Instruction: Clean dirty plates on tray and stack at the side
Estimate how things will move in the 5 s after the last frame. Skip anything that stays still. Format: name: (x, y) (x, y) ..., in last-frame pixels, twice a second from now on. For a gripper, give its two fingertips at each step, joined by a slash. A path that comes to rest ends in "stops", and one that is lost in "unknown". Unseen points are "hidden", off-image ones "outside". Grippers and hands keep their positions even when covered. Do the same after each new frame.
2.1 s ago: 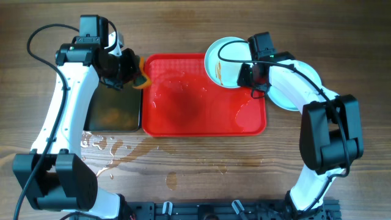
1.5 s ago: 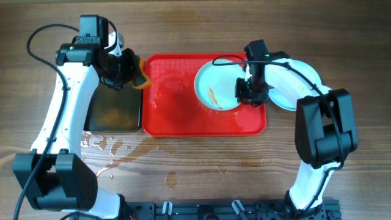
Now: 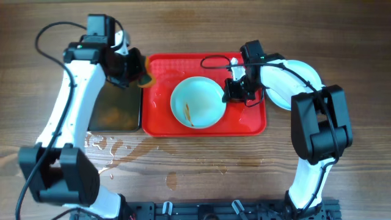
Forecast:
light blue plate: (198, 103) (196, 87) (193, 80) (189, 86) (189, 90) (190, 85) (190, 88) (191, 84) (191, 80) stops
green and orange sponge: (145, 73) (162, 77) (175, 81) (180, 86) (180, 95) (179, 85) (184, 93) (190, 90) (193, 84) (194, 86) (190, 80)
robot's left gripper: (144, 71)/(144, 71) (166, 82)/(166, 82) (175, 72)/(175, 72) (177, 88)/(177, 88) (187, 93)/(187, 93) (178, 82)/(178, 82) (174, 94)/(174, 94) (197, 96)/(197, 96) (172, 79)/(172, 79) (192, 103)/(192, 103) (182, 77)/(182, 77)
robot's right gripper: (223, 100)/(223, 100) (217, 90)/(217, 90) (216, 90)/(217, 90) stops

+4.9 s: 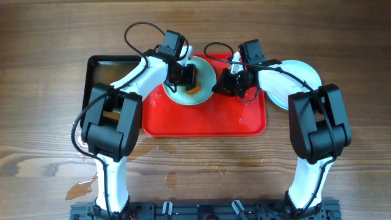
light blue plate: (190, 81) (188, 83) (185, 85) (182, 84) (208, 78) (243, 69) (244, 63) (267, 71) (289, 80) (293, 84) (293, 84)
green and orange sponge: (192, 81) (182, 80) (170, 77) (152, 72) (153, 72) (155, 72) (157, 73) (156, 73) (156, 73) (143, 78) (125, 88)
robot's left gripper: (190, 80)/(190, 80) (169, 86)/(170, 86) (161, 74)/(161, 73) (150, 71)/(150, 71) (150, 71)/(150, 71) (154, 71)/(154, 71) (155, 72)/(155, 71) (154, 71)/(154, 71) (154, 72)/(154, 71) (148, 75)/(148, 75) (123, 85)/(123, 85)
robot's right gripper: (213, 90)/(214, 90) (213, 90)/(213, 90) (209, 81)/(217, 84) (203, 89)/(204, 89) (240, 75)/(241, 75) (267, 71)/(267, 71) (263, 65)/(263, 65) (287, 80)/(288, 80) (321, 96)/(321, 96) (293, 79)/(311, 90) (248, 77)/(273, 82)

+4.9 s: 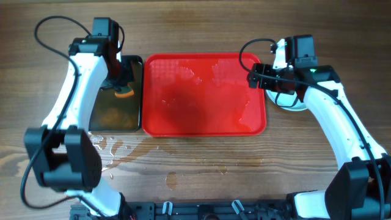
green and orange sponge: (125, 86) (127, 95) stops
robot's left gripper: (122, 83)/(122, 83) (120, 94)/(132, 92) (99, 80)/(131, 75) (93, 74)/(127, 69) (93, 74)/(127, 69) (93, 74)/(127, 69) (93, 74)/(127, 69) (93, 74)/(127, 69) (88, 66)/(127, 62) (87, 95)/(123, 92) (96, 112)/(130, 112)
robot's right gripper: (249, 77)/(273, 81) (249, 79)/(275, 83) (254, 60)/(281, 65) (284, 57)/(321, 57) (280, 60)/(319, 55) (268, 110)/(300, 102) (264, 117)/(294, 110) stops

